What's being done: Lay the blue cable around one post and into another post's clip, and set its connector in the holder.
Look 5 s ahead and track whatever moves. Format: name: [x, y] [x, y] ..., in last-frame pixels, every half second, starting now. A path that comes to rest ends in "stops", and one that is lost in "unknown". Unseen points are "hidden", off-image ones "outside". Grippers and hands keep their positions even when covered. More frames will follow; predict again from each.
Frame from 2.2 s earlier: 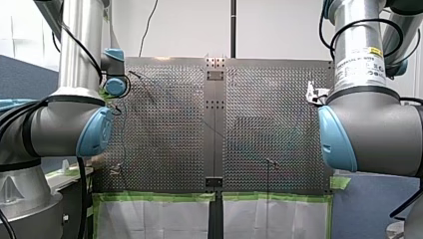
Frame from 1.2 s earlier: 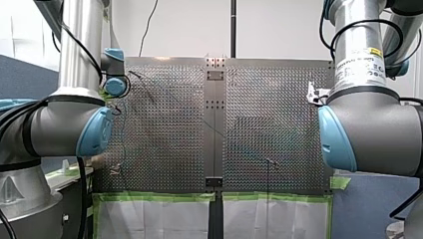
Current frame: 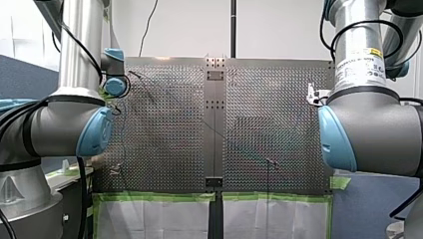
robot's left gripper: [122, 80] [122, 80] [122, 80] [122, 80] [122, 80] [122, 81] [126, 87] [125, 83] [125, 81] [120, 82] [115, 63]

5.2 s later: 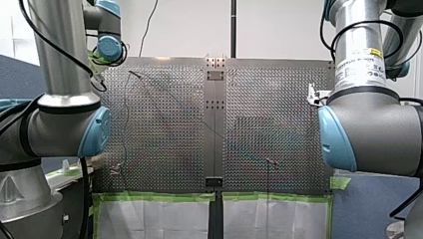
robot's left gripper: [116, 58] [129, 52] [138, 50] [141, 54] [141, 67] [140, 69] [130, 72] [123, 70] stops

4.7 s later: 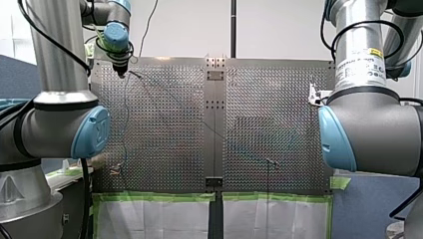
robot's left gripper: [122, 70] [126, 73] [145, 98] [149, 121] [151, 143] [154, 168] [159, 188] [171, 187] [178, 180] [183, 173] [187, 165]

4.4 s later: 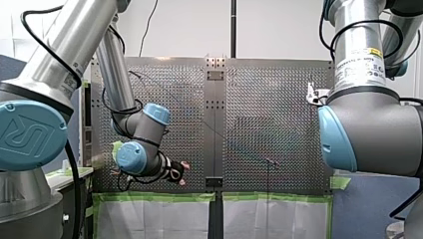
robot's left gripper: [182, 175] [186, 167] [190, 159] stops

